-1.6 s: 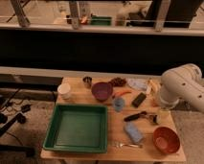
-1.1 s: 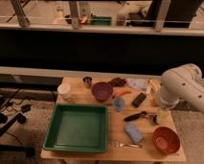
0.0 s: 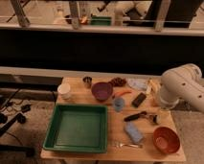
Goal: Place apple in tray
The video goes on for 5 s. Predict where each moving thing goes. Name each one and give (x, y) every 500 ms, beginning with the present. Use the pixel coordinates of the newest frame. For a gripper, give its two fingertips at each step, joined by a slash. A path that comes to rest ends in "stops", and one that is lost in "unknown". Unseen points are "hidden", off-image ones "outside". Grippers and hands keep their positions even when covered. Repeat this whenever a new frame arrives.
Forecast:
robot's right gripper: (159, 120)/(153, 97) (159, 120)/(153, 97) (159, 120)/(153, 97) (159, 120)/(153, 97) (159, 120)/(153, 97) (160, 120)/(155, 96) (159, 114)/(155, 92) (158, 108)/(155, 89) (158, 108)/(155, 89) (161, 108)/(160, 90) (161, 108)/(160, 90)

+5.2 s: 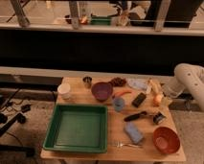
red-yellow apple: (158, 100) (158, 100) (158, 100) (158, 100) (158, 100) (158, 100) (158, 100) (159, 102) (160, 102) (160, 100) (154, 96)
robot's right gripper: (160, 107)/(160, 90) (161, 107)/(159, 90) (162, 106)/(161, 91) (162, 107)/(161, 92) (161, 107)/(160, 92) (161, 108)/(159, 93) (161, 108)/(159, 93) (160, 107)/(159, 97) (160, 106)/(159, 98) (162, 98)/(162, 97) (156, 94)/(156, 92)

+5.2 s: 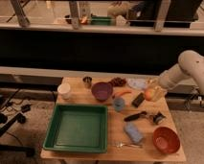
red-yellow apple: (150, 94) (142, 95) (141, 94) (141, 94) (137, 94) (123, 97) (122, 98) (120, 99) (116, 100) (108, 102) (96, 107)
robot's right gripper: (150, 92)/(149, 90) (142, 92)/(141, 90) (142, 92)/(141, 90) (141, 92)/(141, 90) (137, 92)/(136, 90) (123, 96)/(122, 94) (119, 98)/(118, 96) (119, 98)/(118, 96) (115, 99)/(113, 97) (106, 100)/(105, 99) (92, 106)/(90, 105)

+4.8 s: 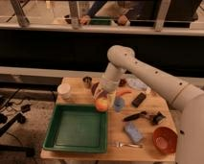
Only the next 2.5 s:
red-yellow apple: (102, 104) (86, 110) (83, 111) (86, 112) (86, 113) (88, 114)
robot's right gripper: (100, 103)/(98, 102) (80, 111)/(78, 110) (80, 111)/(78, 110) (85, 110)/(83, 109) (85, 112)/(83, 111) (85, 113)/(83, 112)

